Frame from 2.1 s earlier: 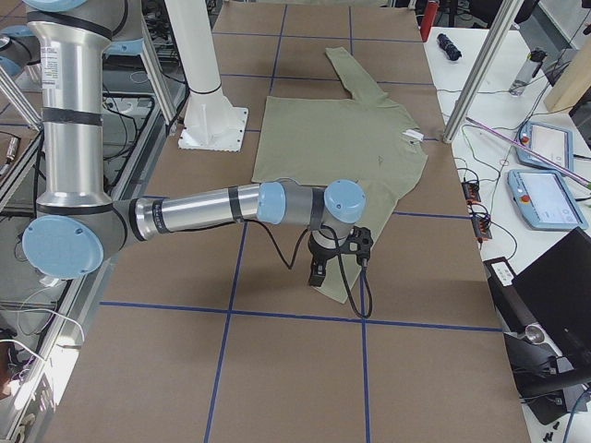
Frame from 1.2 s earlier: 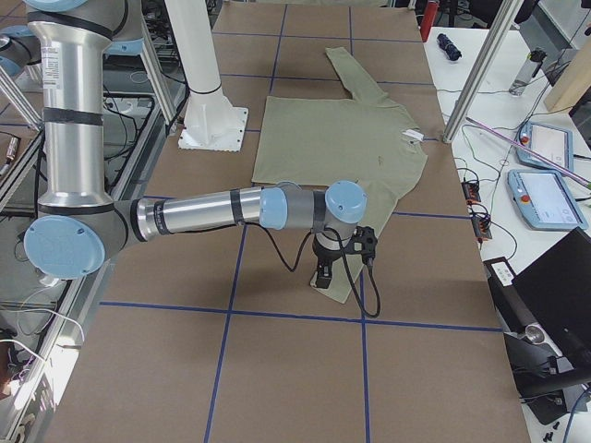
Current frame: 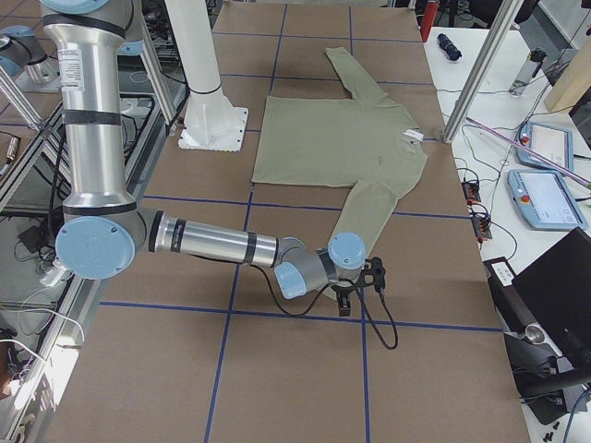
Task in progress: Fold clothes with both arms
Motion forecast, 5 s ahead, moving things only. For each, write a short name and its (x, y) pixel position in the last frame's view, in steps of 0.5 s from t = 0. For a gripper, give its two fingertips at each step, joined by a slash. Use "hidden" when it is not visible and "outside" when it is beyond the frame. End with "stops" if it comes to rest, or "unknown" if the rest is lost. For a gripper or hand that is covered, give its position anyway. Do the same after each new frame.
olive green long-sleeve shirt: (344, 150) (344, 150) (344, 150) (344, 150) (344, 150) (344, 149) (343, 147) (343, 143) (343, 140) stops
robot's left gripper: outside outside outside outside outside outside outside outside outside outside (339, 1)/(335, 8)
robot's right gripper: (340, 280)/(343, 309) (344, 277)/(343, 305) (340, 285)/(338, 309) (339, 291)/(337, 308) (346, 291)/(346, 292) (355, 264)/(355, 265) (364, 203)/(364, 203) (373, 123)/(373, 123) (368, 86)/(368, 86) (363, 80)/(363, 83) (366, 73)/(362, 89)

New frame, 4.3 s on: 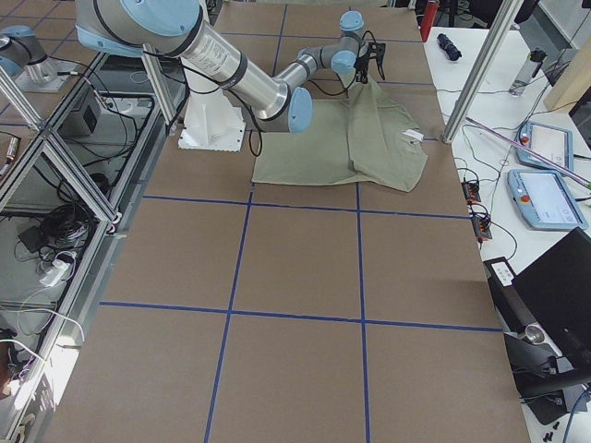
robot's left gripper: outside outside (341, 19)/(338, 26) (343, 36)/(342, 42) (340, 44)/(340, 50) (340, 47)/(339, 51) (340, 47)/(340, 51) (341, 49)/(341, 50) (344, 47)/(344, 47) (350, 63)/(350, 63) (360, 102)/(360, 102)
robot's right gripper: (365, 83)/(365, 83) (363, 73)/(361, 85) (372, 86)/(366, 104) (375, 122)/(367, 142) (374, 144)/(365, 164) (373, 143)/(364, 164) (372, 142)/(364, 163) (372, 142)/(363, 162) (373, 141)/(364, 162) (375, 150)/(367, 172) (374, 161)/(367, 184)

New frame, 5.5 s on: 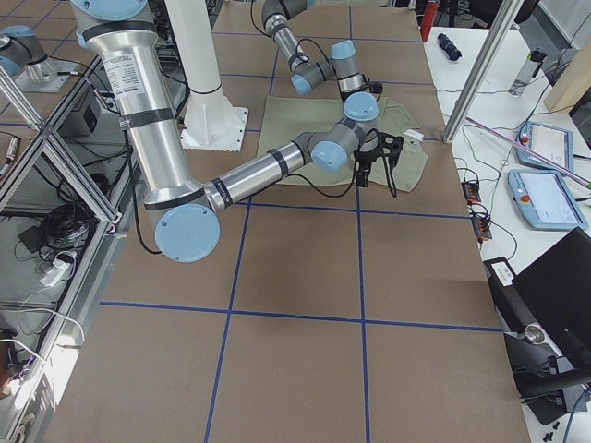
robot's left gripper: (364, 141)/(364, 141) (367, 150)/(367, 151) (362, 142)/(367, 144) (343, 110)/(347, 112) (331, 84)/(333, 86) (329, 79)/(330, 81) (329, 79)/(330, 81) (329, 79)/(330, 81) (329, 79)/(330, 82) (327, 82)/(329, 85) (298, 92)/(302, 96)
robot's right gripper: (373, 163)/(365, 185) (372, 161)/(365, 184) (370, 160)/(362, 183) (346, 158)/(339, 178) (296, 156)/(287, 174) (264, 160)/(254, 177) (260, 167)/(251, 181) (261, 171)/(253, 184) (260, 177)/(255, 184) (258, 178)/(258, 178) (258, 173)/(258, 174)

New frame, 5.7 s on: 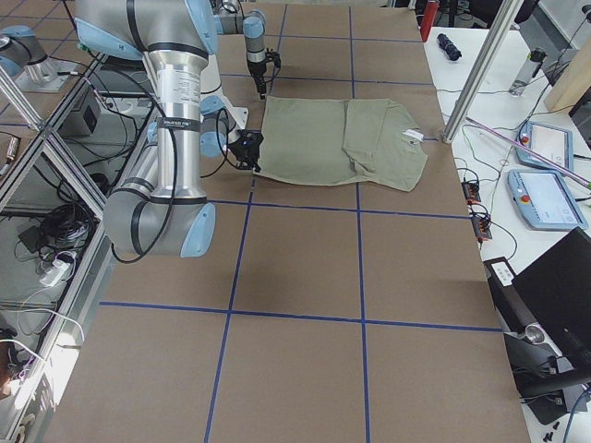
olive green long-sleeve shirt: (341, 142) (341, 142) (341, 142) (341, 142) (341, 142) (341, 142) (335, 139) (328, 136) (327, 135) (333, 137) (344, 139)
robot's left gripper: (260, 94)/(263, 100) (265, 94)/(268, 99) (267, 95)/(269, 100) (266, 96)/(269, 101) (267, 97)/(269, 101) (268, 99)/(268, 100) (267, 93)/(267, 93) (253, 82)/(253, 82) (245, 74)/(245, 74) (275, 69)/(276, 69) (328, 68)/(328, 68)
robot's right gripper: (259, 171)/(259, 172) (260, 170)/(260, 171) (263, 167)/(263, 168) (263, 168)/(263, 169) (263, 168)/(262, 169) (263, 168)/(262, 169) (262, 165)/(261, 166) (248, 149)/(248, 149) (243, 139)/(243, 140) (277, 132)/(276, 133) (332, 142)/(332, 143)

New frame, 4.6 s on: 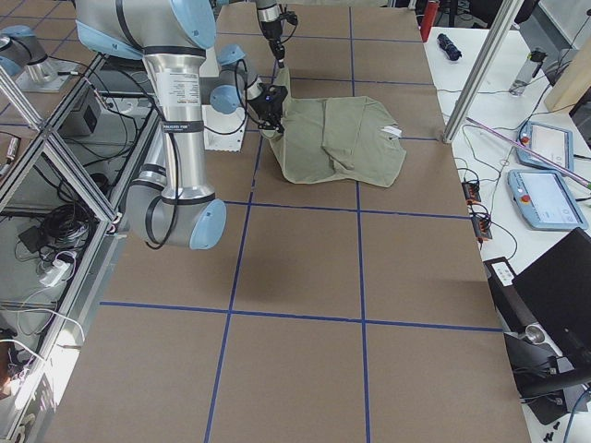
olive green long-sleeve shirt: (333, 138) (346, 139) (354, 140) (356, 140) (357, 140) (357, 140) (357, 140) (357, 140) (357, 140) (353, 141) (343, 144)
robot's left gripper: (283, 69)/(283, 69) (334, 69)/(334, 69) (364, 78)/(365, 78) (375, 90)/(375, 90) (376, 93)/(377, 93) (377, 92)/(379, 93) (376, 89)/(379, 91) (374, 88)/(376, 90) (374, 88)/(376, 90) (374, 88)/(376, 90) (369, 84)/(371, 85)
robot's right gripper: (284, 132)/(284, 133) (339, 144)/(339, 145) (376, 164)/(376, 164) (386, 174)/(386, 175) (390, 179)/(390, 179) (389, 167)/(387, 172) (356, 160)/(351, 171) (330, 168)/(322, 179) (324, 172)/(317, 181) (319, 178)/(319, 178) (304, 170)/(303, 171)

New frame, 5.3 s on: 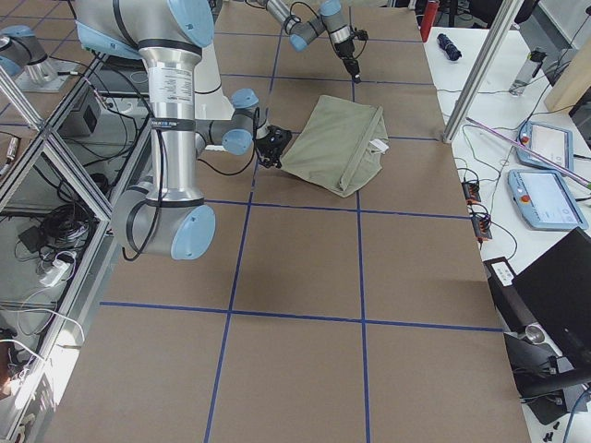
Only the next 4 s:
olive green long-sleeve shirt: (338, 146) (316, 153) (298, 156) (289, 157) stops
robot's left gripper: (356, 82)/(359, 84) (334, 74)/(337, 74) (310, 77)/(317, 79) (297, 97)/(305, 104) (305, 104)/(312, 111) (304, 104)/(310, 110) (295, 109)/(299, 114) (298, 110)/(301, 114) (313, 106)/(314, 107)
robot's right gripper: (281, 167)/(280, 168) (247, 167)/(247, 167) (219, 158)/(219, 158) (217, 150)/(211, 159) (239, 144)/(226, 161) (243, 146)/(230, 163) (250, 147)/(238, 164) (258, 149)/(245, 166) (260, 149)/(247, 166)

